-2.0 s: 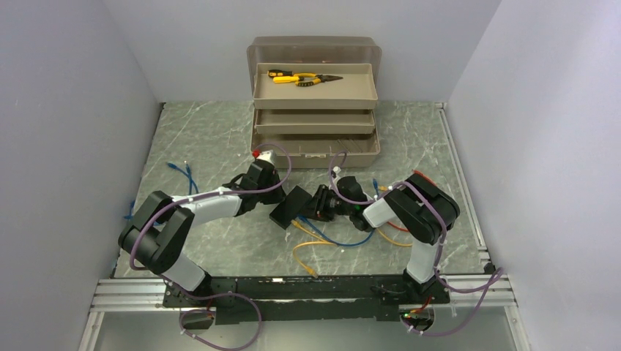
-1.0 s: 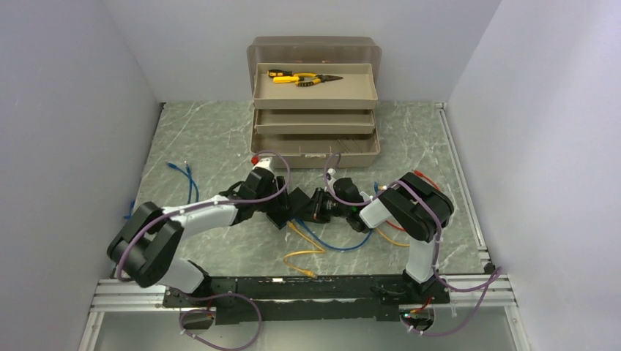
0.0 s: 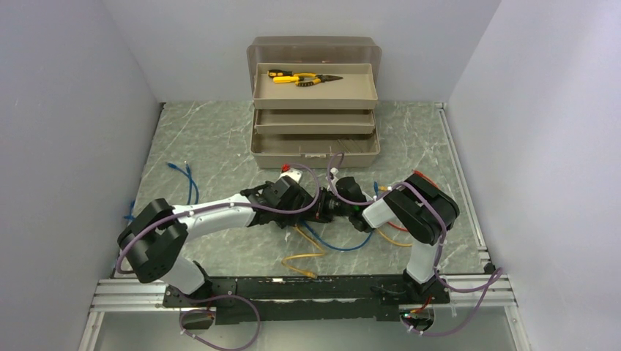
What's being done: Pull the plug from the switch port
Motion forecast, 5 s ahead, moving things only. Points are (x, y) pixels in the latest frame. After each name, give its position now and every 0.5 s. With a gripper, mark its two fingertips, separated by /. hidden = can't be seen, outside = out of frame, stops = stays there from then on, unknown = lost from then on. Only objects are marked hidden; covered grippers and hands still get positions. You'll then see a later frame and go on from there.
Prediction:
blue ethernet cable: (348, 234) (348, 233) (350, 229) (351, 224) (349, 217) (347, 210) (341, 200) (322, 180) (306, 161) hidden hidden
robot's left gripper: (273, 209)/(294, 217) (272, 206)/(293, 213) (269, 203)/(290, 209) (267, 197)/(295, 199) (284, 182)/(305, 190) (326, 187)/(336, 201) (341, 196)/(341, 196) (330, 187)/(330, 187) (245, 126)/(245, 126) (165, 136)/(165, 136) (169, 172)/(169, 172)
robot's right gripper: (297, 216)/(299, 217) (298, 215)/(300, 216) (299, 219)/(301, 219) (309, 191)/(310, 192) (321, 168)/(323, 168) (323, 157)/(324, 157) (323, 159)/(324, 159) (336, 157)/(356, 156) (361, 166)/(383, 166) (353, 177)/(376, 175) (344, 190)/(365, 186)

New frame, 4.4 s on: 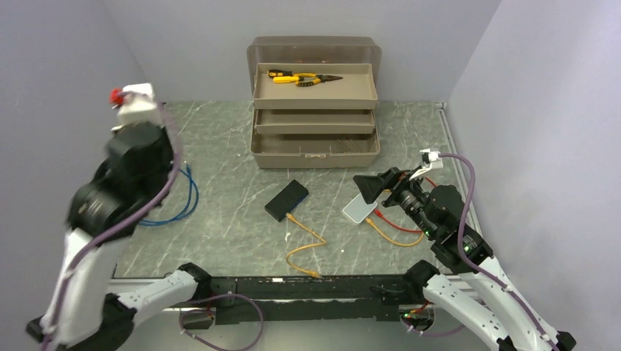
black network switch: (287, 201) (287, 201) (287, 201) (287, 201) (287, 201) (287, 201) (288, 201) (296, 209) (301, 219) stops
kinked yellow ethernet cable: (305, 246) (305, 246) (305, 246) (305, 246) (305, 246) (305, 246) (305, 247) (313, 250) (321, 255) stops
robot's left gripper: (157, 131)/(157, 131) (165, 170)/(165, 170) (177, 187)/(204, 182) (245, 158)/(266, 155) (268, 202)/(280, 200) (271, 197)/(280, 195) (265, 201)/(276, 198) (279, 204)/(289, 202) (281, 221)/(290, 219) (283, 216)/(293, 215) (293, 219)/(300, 219)
robot's right gripper: (355, 175)/(378, 174) (346, 188)/(366, 184) (336, 198)/(357, 196) (322, 205)/(341, 204) (310, 208)/(324, 209) (296, 212)/(306, 214) (288, 215)/(297, 217) (294, 217)/(301, 219) (302, 228)/(309, 228) (307, 229)/(315, 229) (304, 237)/(310, 238)

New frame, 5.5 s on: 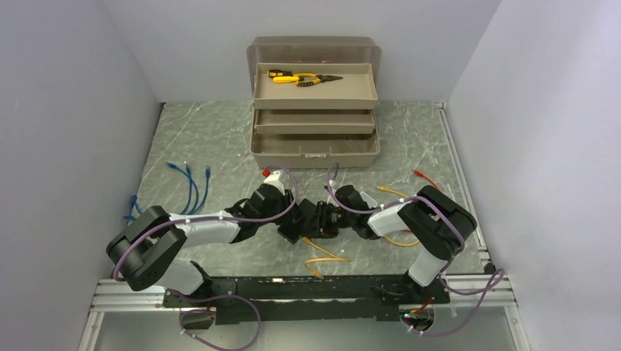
black network switch: (300, 221) (299, 221) (298, 220) (298, 220) (304, 218) (307, 217) stops
kinked yellow ethernet cable: (324, 257) (323, 258) (316, 267) stops
robot's left gripper: (297, 214)/(303, 214) (299, 214)/(304, 213) (301, 215)/(306, 214) (277, 214)/(291, 213) (280, 217)/(291, 216) (282, 217)/(292, 216) (284, 216)/(292, 215) stops

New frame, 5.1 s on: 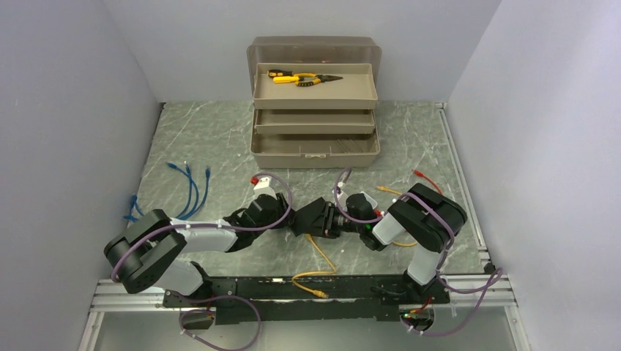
kinked yellow ethernet cable: (313, 270) (312, 271) (312, 273) (310, 277) (317, 274) (321, 259) (309, 250) (287, 227) (243, 207) (175, 206) (163, 206)
robot's left gripper: (287, 215)/(295, 214) (288, 215)/(295, 214) (276, 223)/(290, 223) (283, 225)/(301, 232) (275, 213)/(298, 219) (304, 213)/(317, 233) (324, 219)/(334, 235) (329, 226)/(329, 226) (266, 176)/(266, 176) (173, 170)/(173, 170) (165, 190)/(174, 185)
robot's right gripper: (303, 231)/(307, 233) (305, 232)/(307, 233) (306, 235)/(307, 235) (308, 237)/(310, 238) (321, 231)/(323, 231) (328, 196)/(329, 195) (320, 190)/(321, 190) (319, 192)/(331, 188) (355, 185)/(374, 179) (342, 203)/(363, 197) (337, 214)/(357, 207)

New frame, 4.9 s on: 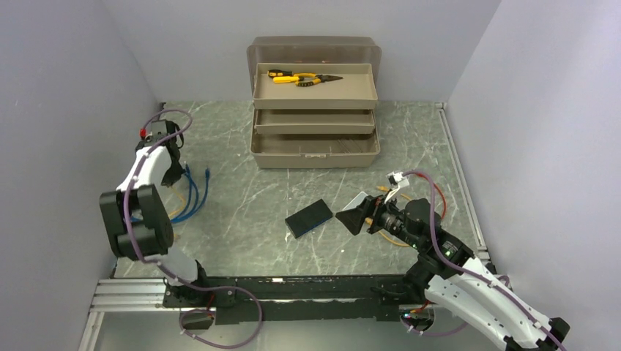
black network switch: (310, 219) (310, 219) (310, 219) (309, 219) (307, 220) (304, 220) (284, 210) (271, 197) (270, 187) (271, 190) (274, 197)
robot's left gripper: (169, 184)/(169, 184) (151, 179)/(176, 163) (221, 179)/(244, 167) (263, 233)/(283, 225) (279, 230)/(290, 225) (284, 229)/(291, 227) (262, 215)/(268, 212) (249, 197)/(256, 194) (250, 186)/(256, 182) (250, 191)/(257, 187) (252, 198)/(260, 193)
robot's right gripper: (337, 213)/(357, 206) (335, 216)/(356, 209) (327, 213)/(349, 208) (323, 207)/(342, 206) (320, 209)/(335, 208) (315, 212)/(324, 211) (297, 206)/(304, 207) (284, 195)/(291, 197) (285, 187)/(290, 189) (284, 188)/(293, 190) (285, 198)/(296, 200)

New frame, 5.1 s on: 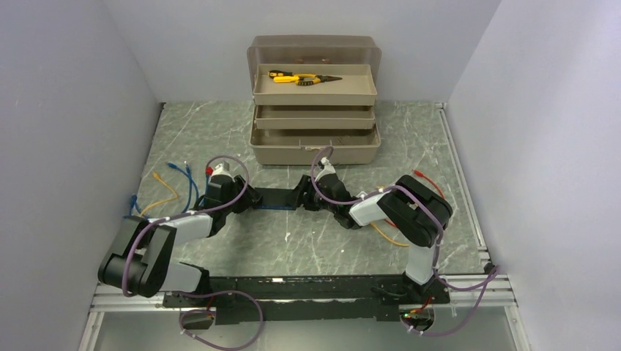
small white network switch: (360, 208) (360, 208) (360, 208) (360, 208) (360, 208) (358, 208) (348, 212) (329, 220) (317, 220) stops
curved yellow ethernet cable: (400, 219) (400, 219) (400, 219) (400, 219) (400, 219) (398, 220) (388, 225) (367, 237) (356, 239) stops
red ethernet cable: (419, 208) (419, 208) (419, 208) (419, 208) (419, 208) (418, 208) (409, 214) (392, 226) (382, 230) stops
robot's left gripper: (252, 199)/(261, 194) (254, 201)/(261, 196) (252, 197)/(265, 189) (240, 189)/(258, 179) (283, 217)/(306, 219) (295, 226)/(317, 229) (297, 230)/(319, 233) (286, 233)/(307, 233) (284, 235)/(306, 235) (300, 211)/(322, 213) (311, 207)/(316, 207)
robot's right gripper: (285, 199)/(296, 201) (289, 199)/(297, 200) (285, 194)/(299, 196) (301, 188)/(320, 188) (365, 198)/(384, 205) (368, 201)/(384, 210) (352, 208)/(368, 214) (334, 221)/(349, 226) (321, 221)/(337, 225) (336, 210)/(352, 214) (341, 225)/(349, 227)

